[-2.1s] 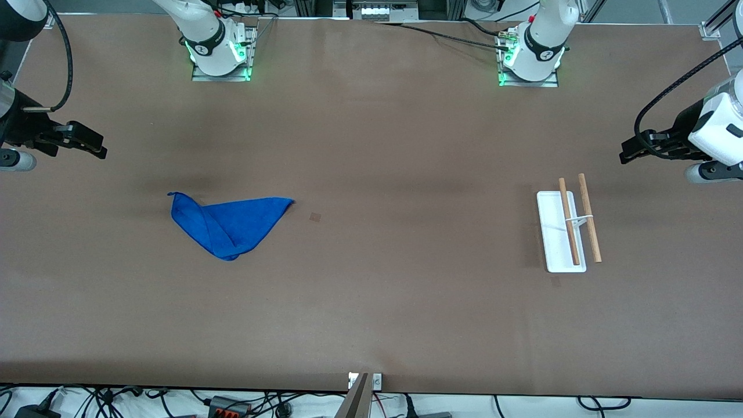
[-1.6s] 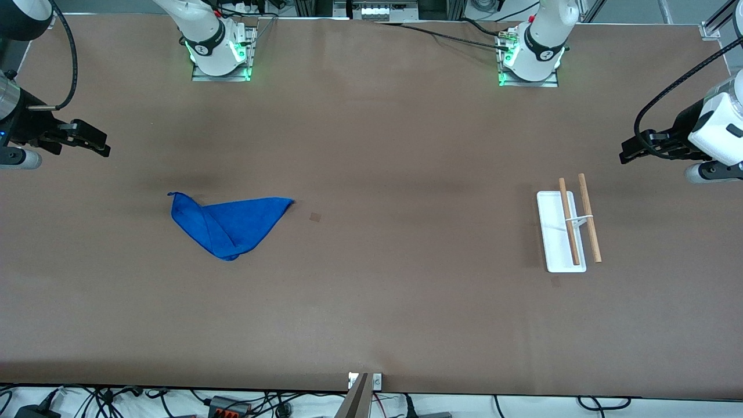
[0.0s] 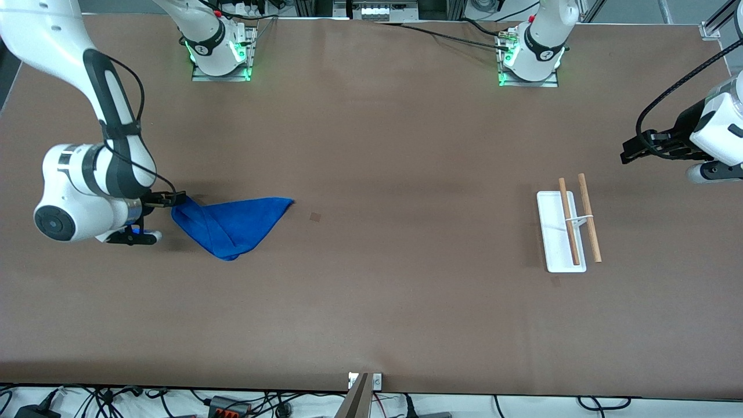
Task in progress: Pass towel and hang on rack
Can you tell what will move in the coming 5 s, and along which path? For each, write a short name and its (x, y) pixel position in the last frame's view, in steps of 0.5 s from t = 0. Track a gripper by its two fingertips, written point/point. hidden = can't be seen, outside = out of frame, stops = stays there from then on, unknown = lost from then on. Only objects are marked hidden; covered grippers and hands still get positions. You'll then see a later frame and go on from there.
blue towel: (229, 224) (229, 224) (229, 224) (229, 224) (233, 223) (241, 221) (303, 207) (366, 192) (429, 178) (427, 181) (423, 185)
robot's left gripper: (624, 159)/(668, 156) (623, 159)/(667, 156) (619, 159)/(663, 156) (618, 157)/(661, 154) (613, 156)/(656, 154) (610, 153)/(652, 151) (596, 155)/(636, 153) (555, 167)/(588, 170) (497, 177)/(516, 204) (462, 161)/(472, 194) (435, 151)/(442, 187)
robot's right gripper: (151, 193)/(182, 195) (161, 200)/(190, 202) (169, 194)/(190, 197) (180, 193)/(180, 193) (175, 192)/(176, 192) (235, 184)/(235, 184) (325, 162)/(325, 162) (403, 136)/(404, 135) (433, 133)/(434, 133) (441, 136)/(442, 136) (441, 138)/(442, 137)

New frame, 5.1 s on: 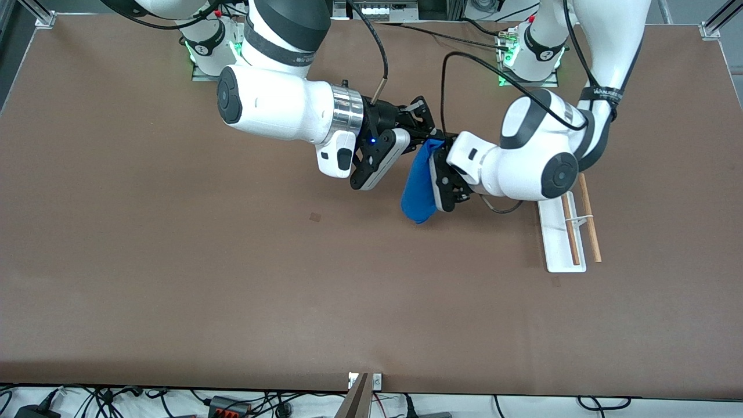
blue towel: (423, 186) (417, 178) (424, 187) (454, 197) (524, 205) (532, 206) (572, 217) (578, 221) (585, 222) (582, 222) (577, 222)
robot's left gripper: (430, 149)/(436, 184) (428, 160)/(431, 179) (439, 177)/(440, 177) (493, 177)/(493, 178) (527, 173)/(527, 173) (579, 177)/(580, 178) (606, 185)/(606, 185) (623, 206)/(624, 207) (634, 217)/(634, 218) (628, 211)/(638, 225) (637, 212)/(656, 236)
robot's right gripper: (441, 138)/(442, 137) (441, 138)/(441, 137) (440, 139)/(441, 138) (431, 150)/(441, 139) (366, 197)/(396, 172) (268, 224)/(303, 209) (198, 226)/(240, 217) (131, 229)/(174, 228) (69, 218)/(116, 222) (34, 195)/(80, 199) (47, 177)/(93, 181)

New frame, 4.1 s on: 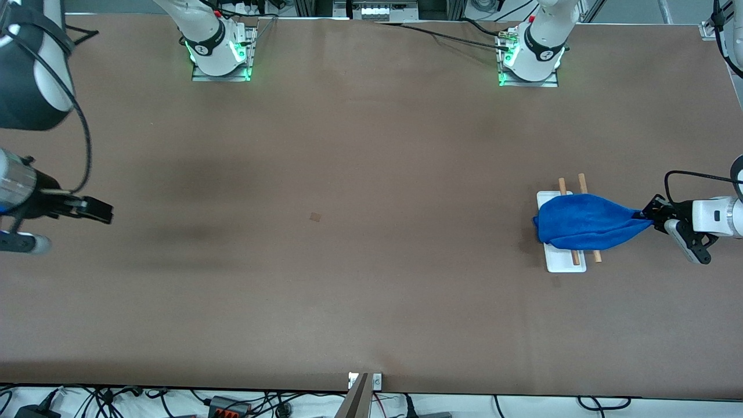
blue towel: (586, 222) (581, 222) (576, 223) stops
robot's left gripper: (634, 217)/(635, 218) (628, 210)/(640, 227) (639, 211)/(659, 235) (651, 196)/(676, 217) (631, 189)/(663, 206) (622, 181)/(662, 194) (624, 165)/(670, 173) (626, 153)/(675, 160) (620, 144)/(666, 150) (616, 142)/(661, 147) (617, 149)/(662, 155)
robot's right gripper: (59, 213)/(106, 218) (35, 191)/(81, 195) (50, 174)/(95, 178) (56, 159)/(101, 162) (53, 157)/(99, 159) (54, 163)/(100, 166) stops

